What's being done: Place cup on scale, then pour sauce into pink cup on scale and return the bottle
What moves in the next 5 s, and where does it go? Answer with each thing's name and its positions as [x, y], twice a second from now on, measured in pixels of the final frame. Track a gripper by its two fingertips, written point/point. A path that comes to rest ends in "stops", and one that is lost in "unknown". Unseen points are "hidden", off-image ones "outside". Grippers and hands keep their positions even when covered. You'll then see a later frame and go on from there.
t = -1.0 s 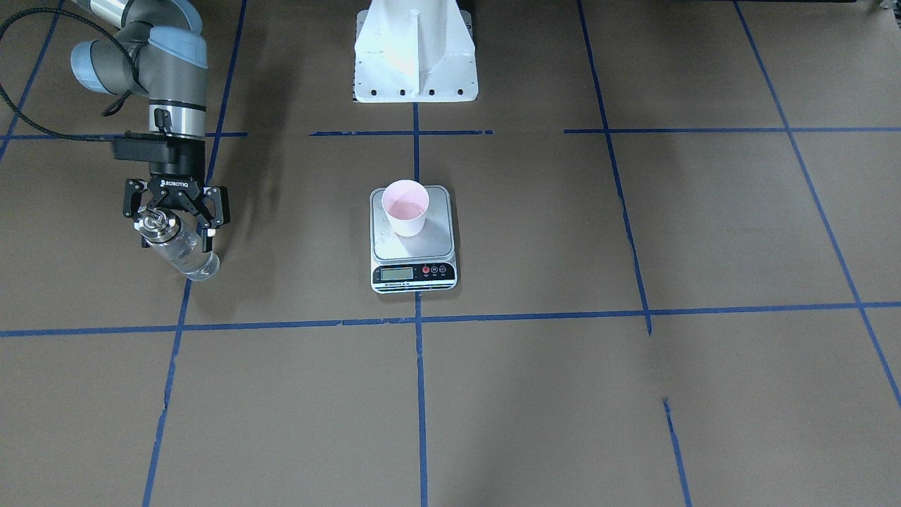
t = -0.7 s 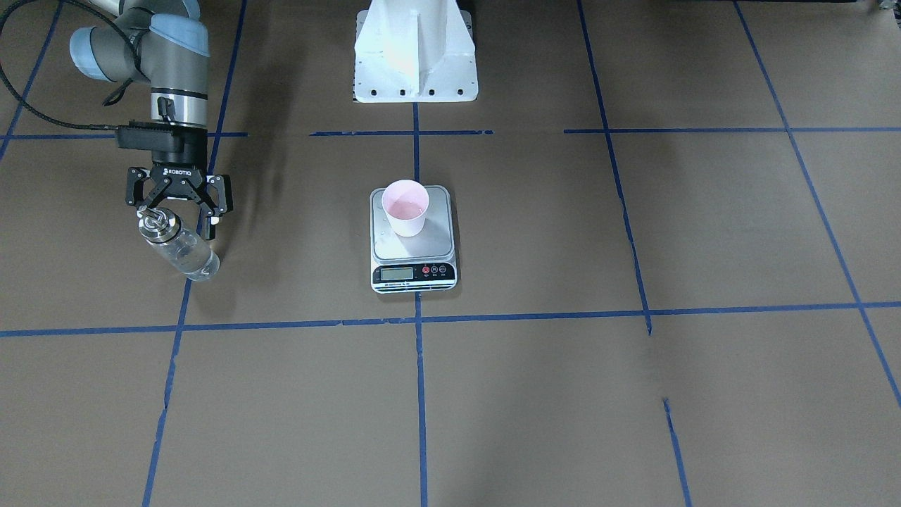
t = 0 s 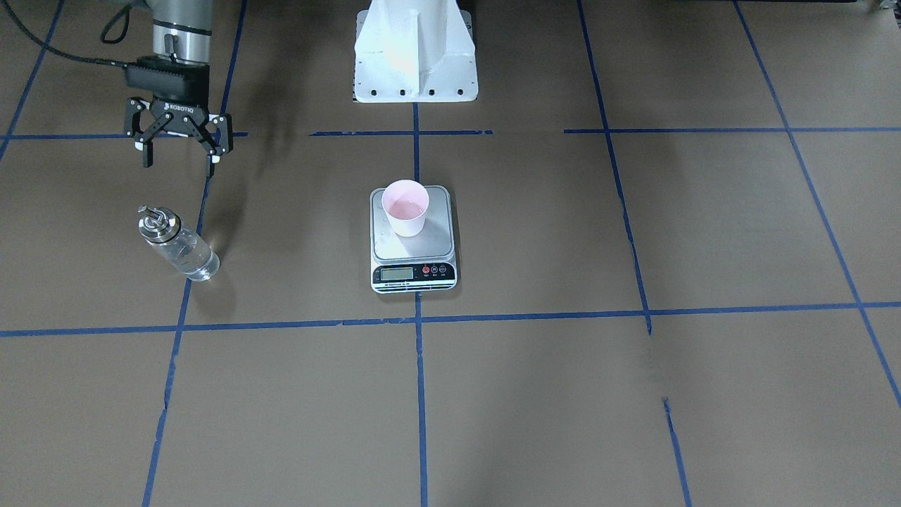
robot's right gripper: [207, 178]/[150, 168] [215, 129]/[154, 111] [195, 141]/[123, 123] [105, 216]/[16, 214] outside outside outside outside outside outside outside

